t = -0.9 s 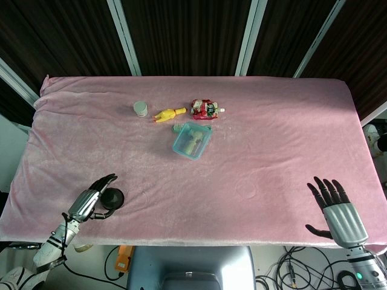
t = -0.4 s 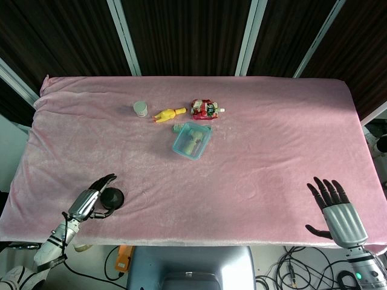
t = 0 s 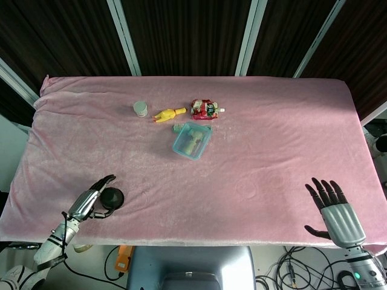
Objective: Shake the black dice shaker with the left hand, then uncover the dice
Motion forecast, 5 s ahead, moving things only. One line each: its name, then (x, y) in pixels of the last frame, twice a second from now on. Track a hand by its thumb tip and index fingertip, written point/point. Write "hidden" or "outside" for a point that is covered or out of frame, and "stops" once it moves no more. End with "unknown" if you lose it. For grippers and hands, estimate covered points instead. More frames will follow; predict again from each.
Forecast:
black dice shaker lid: (112, 199) (113, 199) (114, 203) (102, 195) (85, 185) (98, 193) (95, 188) (96, 188) (108, 194) stops
black shaker base with white dice: (113, 198) (114, 199) (115, 202) (104, 195) (85, 185) (101, 194) (97, 189) (97, 188) (109, 195) stops
left robot hand: (114, 209)/(116, 177) (118, 209)/(118, 178) (118, 212)/(122, 187) (107, 206)/(110, 177) (92, 194)/(91, 170) (102, 203)/(106, 180) (101, 199)/(104, 177) (102, 198)/(105, 177) (114, 203)/(116, 182) (115, 205)/(117, 179) (113, 205)/(115, 176)

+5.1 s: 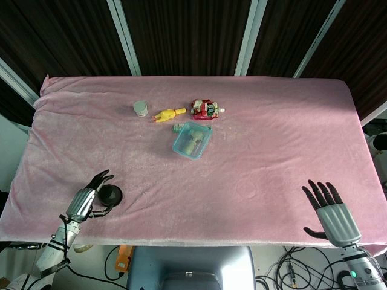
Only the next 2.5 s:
black dice shaker lid: (110, 196) (110, 195) (109, 195) (88, 187) (83, 184) (85, 184)
left robot hand: (112, 205)/(114, 176) (111, 203)/(111, 179) (110, 203)/(111, 180) (92, 195)/(90, 175) (83, 194)/(80, 168) (76, 193)/(77, 170)

